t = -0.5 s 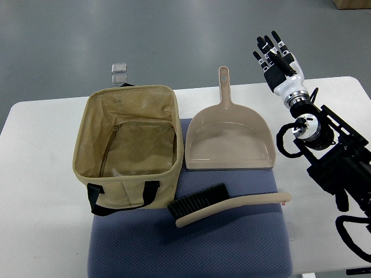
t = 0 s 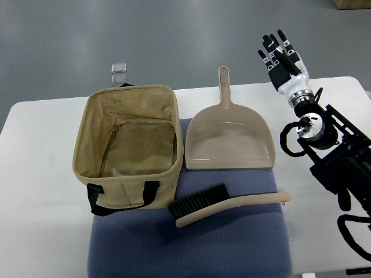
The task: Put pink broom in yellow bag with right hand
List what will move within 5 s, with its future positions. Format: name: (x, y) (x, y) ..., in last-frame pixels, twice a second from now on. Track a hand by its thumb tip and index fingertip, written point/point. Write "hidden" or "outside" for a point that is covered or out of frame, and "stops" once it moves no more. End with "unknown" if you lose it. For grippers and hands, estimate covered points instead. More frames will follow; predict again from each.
pink hand broom with black bristles: (221, 204) (221, 204) (221, 204) (221, 204) (221, 204) (221, 204) (221, 204) (222, 203) (223, 201) (224, 199) (231, 190)
white and black robot hand: (275, 52)/(279, 31) (276, 80)/(265, 54) (277, 107)/(251, 78) (277, 140)/(242, 107) (275, 179)/(240, 147) (274, 205)/(242, 174) (274, 208)/(248, 185) (274, 206)/(253, 188) (272, 194)/(255, 181) (271, 182)/(257, 173) (273, 164)/(261, 156)

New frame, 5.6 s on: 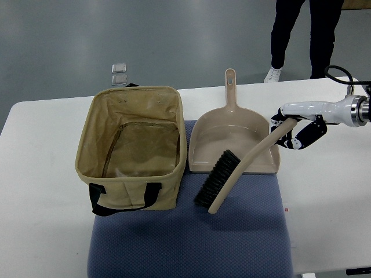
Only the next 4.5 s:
pink hand broom with black bristles: (239, 166) (241, 150) (258, 116) (227, 106) (190, 113) (154, 119) (145, 133) stops
white and black robot hand: (282, 144)/(271, 131) (286, 128)/(277, 114) (314, 95)/(301, 78) (276, 84)/(264, 70) (231, 89)/(220, 76) (187, 93)/(176, 83) (194, 103)/(168, 64) outside outside (283, 53)/(285, 32)

